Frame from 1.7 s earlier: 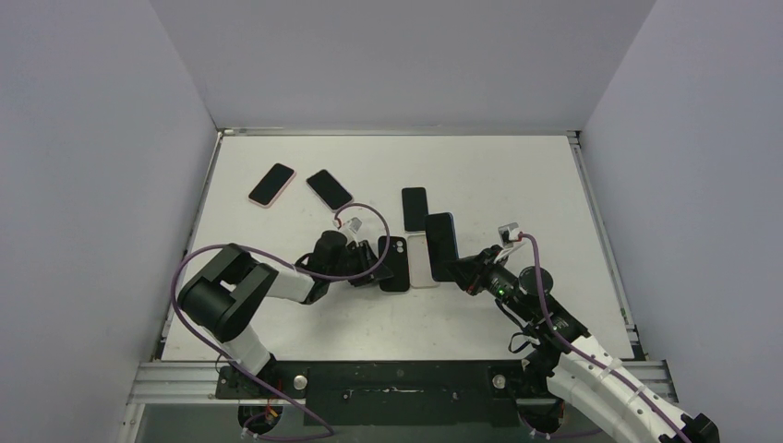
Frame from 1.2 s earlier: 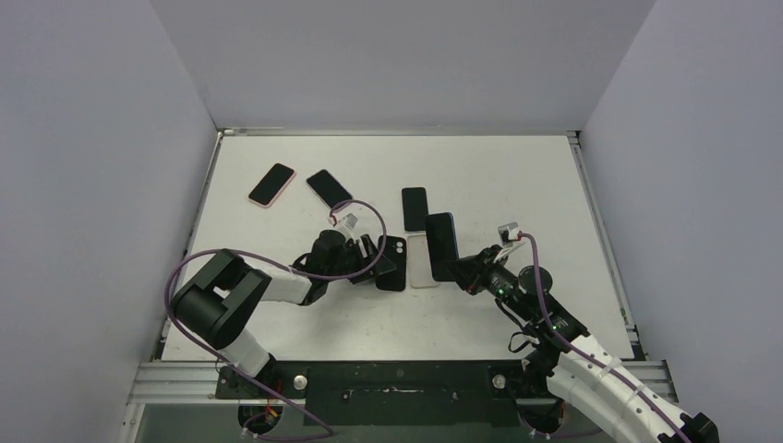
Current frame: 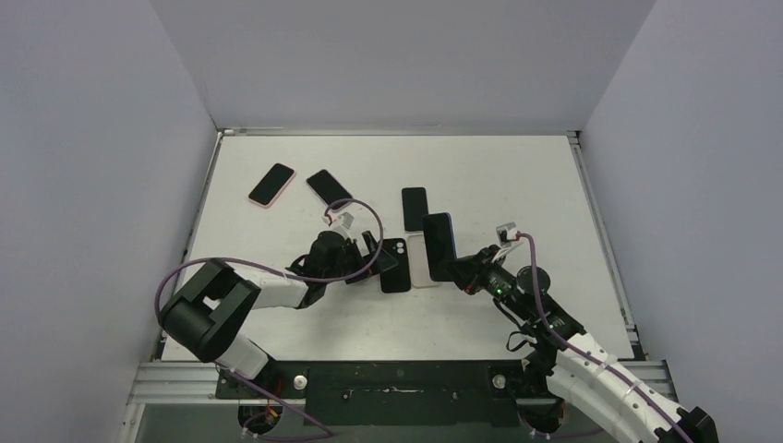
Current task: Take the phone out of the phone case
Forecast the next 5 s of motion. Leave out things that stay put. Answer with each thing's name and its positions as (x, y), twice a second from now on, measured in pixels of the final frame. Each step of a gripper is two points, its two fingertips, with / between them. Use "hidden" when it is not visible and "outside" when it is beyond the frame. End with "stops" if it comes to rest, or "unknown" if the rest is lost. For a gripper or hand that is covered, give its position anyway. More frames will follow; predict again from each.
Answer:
dark phone with blue edges: (439, 247) (428, 257) (419, 264) (418, 262) (407, 248) (394, 233) (387, 219) (387, 206) stops
robot's left gripper: (372, 270)/(396, 262) (368, 260)/(393, 253) (391, 252)/(417, 249) (403, 254)/(430, 252) (408, 253)/(429, 252) (392, 237)/(415, 237) (372, 203)/(395, 200) (375, 198)/(398, 196) (373, 202)/(395, 200) stops
robot's right gripper: (442, 262)/(444, 261) (435, 269)/(438, 268) (423, 279)/(426, 277) (420, 277)/(423, 275) (418, 277)/(420, 275) (416, 267)/(437, 256) (446, 255)/(481, 247) (451, 256)/(487, 249) stops

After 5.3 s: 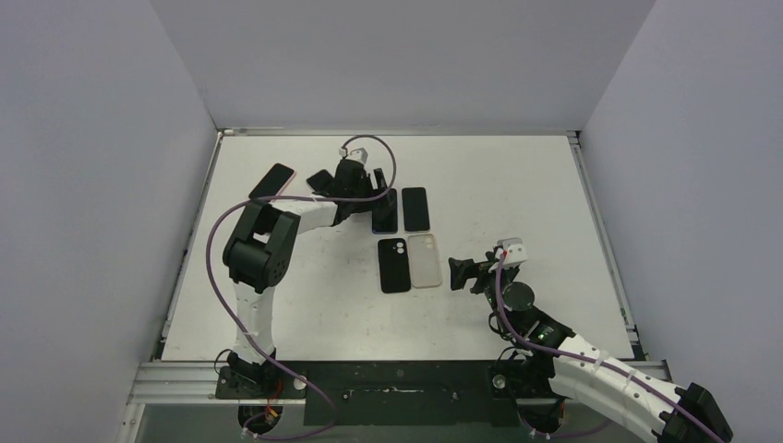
robot's left gripper: (369, 205)/(391, 200) (375, 209)/(397, 204) (376, 214)/(398, 208) (338, 196)/(369, 188) (322, 192)/(354, 186) (317, 200)/(348, 194) (312, 203)/(342, 194) (313, 200)/(336, 193) (323, 228)/(331, 225) (310, 208)/(342, 198) (313, 203)/(345, 195)
robot's right gripper: (450, 258)/(487, 252) (450, 259)/(486, 252) (450, 259)/(486, 253) (451, 259)/(487, 253) (451, 260)/(487, 253) (451, 260)/(487, 253) (450, 260)/(486, 253) (446, 265)/(481, 256) (430, 269)/(460, 254) (427, 268)/(457, 254) (433, 267)/(465, 252)

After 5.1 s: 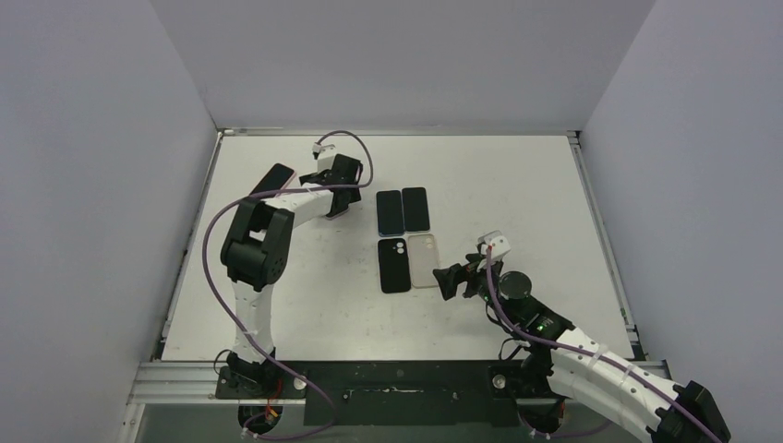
black phone in pale lilac case: (329, 196) (329, 196) (327, 201) (330, 222) (342, 251) (343, 253) (338, 270) (344, 268) (353, 263) (358, 259) (368, 253)
robot's left gripper: (313, 204)/(344, 196) (312, 206)/(342, 197) (312, 202)/(336, 193) (316, 227)/(342, 223) (326, 253)/(355, 252) (327, 254)/(354, 253) (324, 267)/(351, 265) (333, 268)/(357, 261) (342, 267)/(363, 257) (349, 263)/(368, 252) (352, 257)/(373, 249)
robot's right gripper: (434, 270)/(466, 254) (436, 270)/(468, 255) (438, 270)/(470, 256) (439, 269)/(471, 255) (439, 270)/(471, 256) (440, 269)/(472, 254) (421, 288)/(447, 271) (393, 289)/(417, 272) (355, 296)/(379, 280) (351, 273)/(365, 267) (374, 265)/(378, 263)

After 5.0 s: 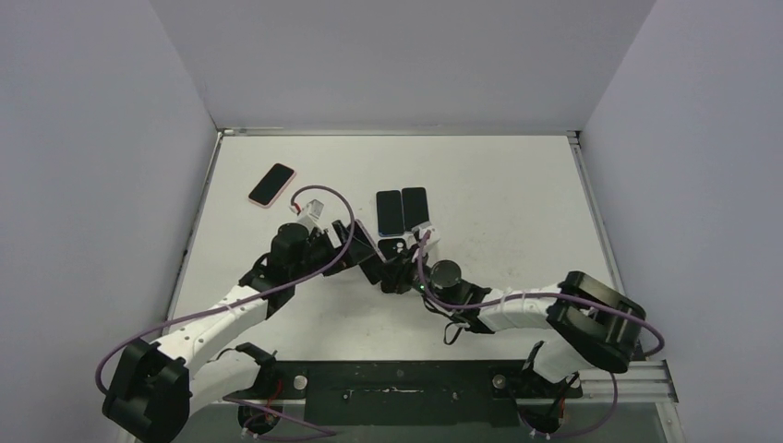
black phone in pale lilac case: (368, 253) (399, 255) (409, 265) (410, 272) (409, 274) (399, 267) (383, 252) (373, 240) (380, 239) stops
robot's left gripper: (352, 257)/(373, 249) (352, 212)/(376, 236) (382, 218)/(388, 262) (407, 247)/(402, 282) (411, 266)/(408, 282) (406, 269)/(405, 273) (372, 235)/(374, 237) (368, 227)/(369, 227) (375, 228)/(376, 227) (379, 228)/(379, 227) (385, 233)/(385, 234)
robot's right gripper: (374, 265)/(377, 263) (417, 263)/(420, 260) (424, 271)/(427, 266) (421, 280)/(423, 275) (415, 277)/(416, 272) (410, 278)/(416, 258) (411, 266)/(431, 239) (392, 265)/(409, 249) (375, 262)/(381, 257) (384, 259)/(385, 258) (386, 261)/(387, 259)

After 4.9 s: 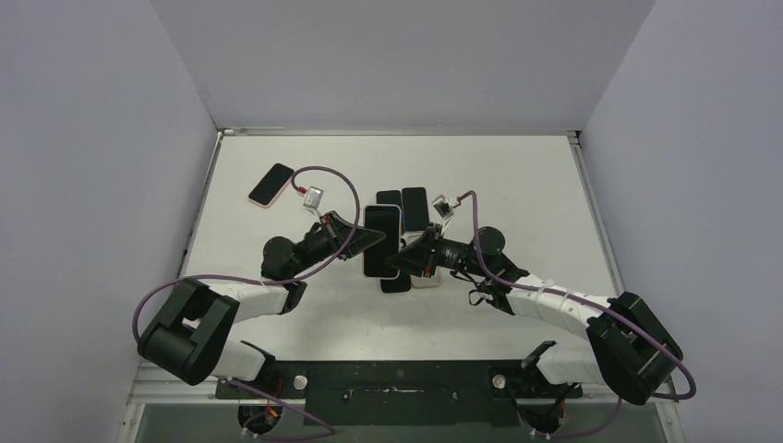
robot's right gripper: (385, 261)/(387, 259) (391, 269)/(394, 261) (393, 273)/(394, 268) (392, 276)/(393, 269) (391, 273)/(392, 265) (386, 288)/(385, 283) (389, 294)/(390, 271) (382, 279)/(392, 255) (380, 252)/(384, 246) (393, 246)/(393, 244) (398, 241)/(399, 238)

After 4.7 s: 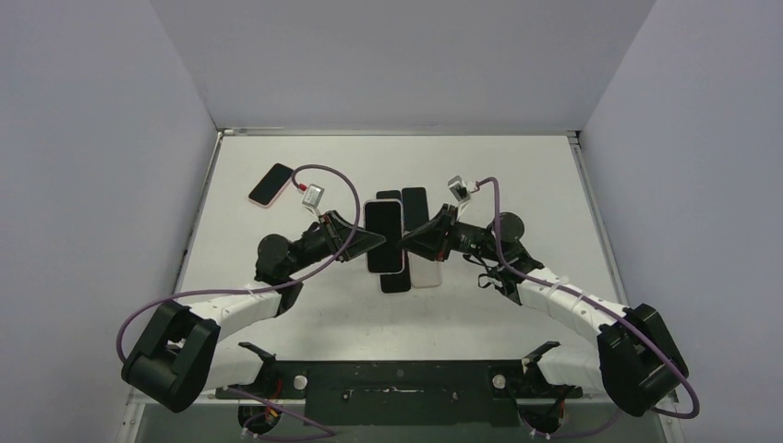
robot's right gripper: (398, 241)/(399, 239) (399, 240)/(400, 237) (393, 271)/(404, 258) (380, 272)/(389, 258) (381, 264)/(387, 257) (382, 260)/(389, 251) (384, 264)/(389, 256) (397, 258)/(398, 256) (407, 269)/(414, 256) (401, 273)/(405, 257) (400, 276)/(401, 263)

